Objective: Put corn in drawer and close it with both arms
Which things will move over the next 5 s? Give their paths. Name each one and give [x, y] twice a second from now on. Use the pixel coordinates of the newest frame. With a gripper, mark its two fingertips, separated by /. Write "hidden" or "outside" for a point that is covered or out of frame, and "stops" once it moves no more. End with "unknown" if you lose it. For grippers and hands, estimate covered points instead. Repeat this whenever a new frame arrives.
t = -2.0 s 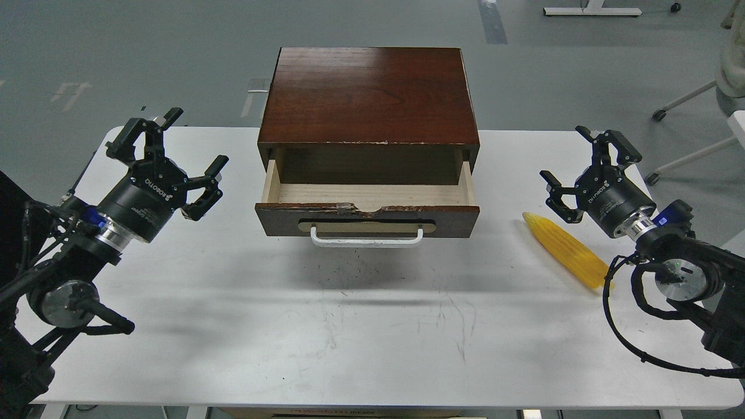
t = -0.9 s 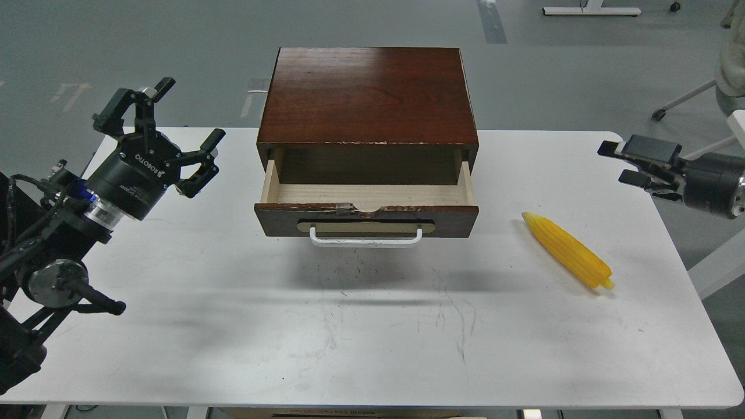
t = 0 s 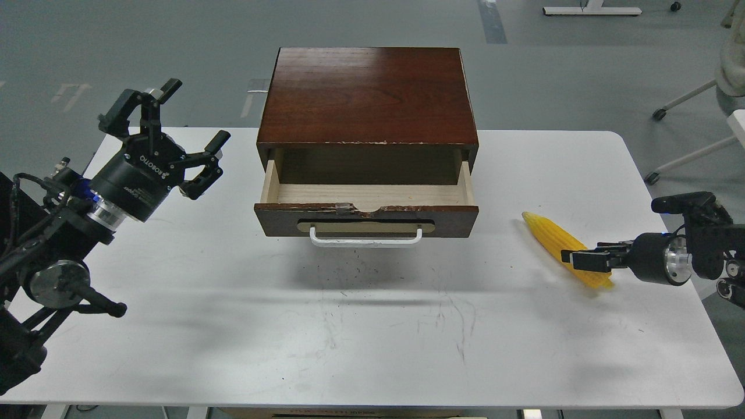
yellow corn cob: [568, 250] [567, 250] [562, 117] [455, 128] [389, 156] [393, 176] [398, 196] stops
robot's left gripper: [169, 77]/[218, 124] [172, 78]/[219, 125] [169, 75]/[217, 122] [167, 72]/[215, 120] [166, 69]/[215, 118] [165, 68]/[214, 117] [163, 67]/[213, 116] [163, 64]/[213, 113] [166, 66]/[217, 115] [177, 71]/[221, 119] [357, 104]/[355, 114]
robot's right gripper: [564, 255]/[593, 250] [570, 257]/[573, 256] [569, 129]/[573, 128] [456, 109]/[459, 106] [400, 165]/[402, 160] [389, 195]/[402, 157] [390, 174]/[411, 131] [482, 40]/[510, 53] [567, 90]/[554, 133] [560, 136]/[537, 176] [562, 139]/[540, 179]

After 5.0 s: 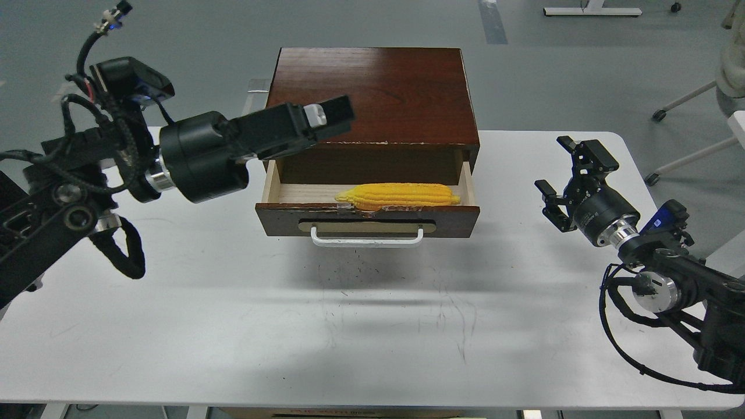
yellow corn cob: [398, 196] [398, 196] [398, 196] [398, 196] [398, 196] [398, 194] [397, 182] [396, 172] [395, 163] [395, 157] hidden
wooden drawer with white handle: [367, 200] [367, 200] [367, 200] [367, 200] [367, 200] [367, 199] [365, 188] [365, 178] [365, 169] [365, 164] [365, 161]
robot's left gripper: [361, 106]/[359, 115] [436, 267]/[436, 267] [398, 287]/[398, 287] [377, 265]/[377, 265] [371, 252]/[371, 252] [369, 243]/[369, 243] [365, 231]/[365, 231] [351, 218]/[351, 218] [347, 205]/[347, 205] [345, 198]/[345, 198] [338, 190]/[338, 190]
robot's right gripper: [562, 139]/[540, 179] [560, 144]/[539, 184] [560, 147]/[539, 187] [559, 148]/[539, 188] [559, 154]/[539, 194] [557, 156]/[538, 196] [555, 161]/[535, 201] stops

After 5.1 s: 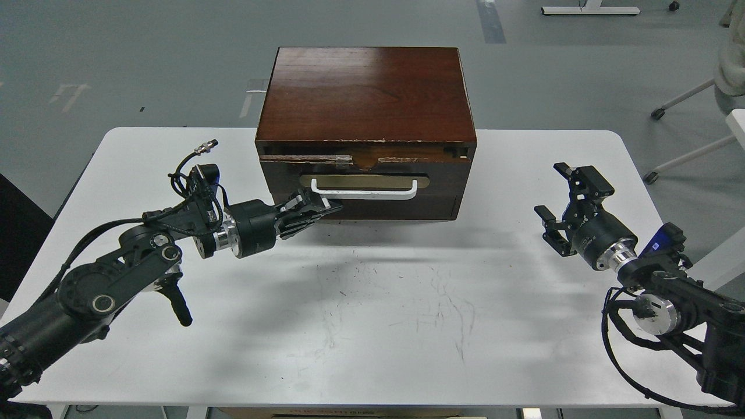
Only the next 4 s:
robot's left gripper: [336, 190]/[336, 190] [334, 189]/[334, 189] [333, 178]/[333, 178] [329, 177]/[329, 177] [327, 179]/[325, 182] [304, 170]/[295, 200] [202, 39]/[238, 92] outside/[188, 45] [168, 79]/[211, 126]
robot's right gripper: [558, 166]/[539, 205] [558, 166]/[539, 206] [559, 166]/[539, 206] [559, 166]/[540, 205] [559, 166]/[539, 206] [559, 167]/[539, 206] [568, 159]/[547, 199] [585, 131]/[559, 171] [603, 110]/[569, 149]

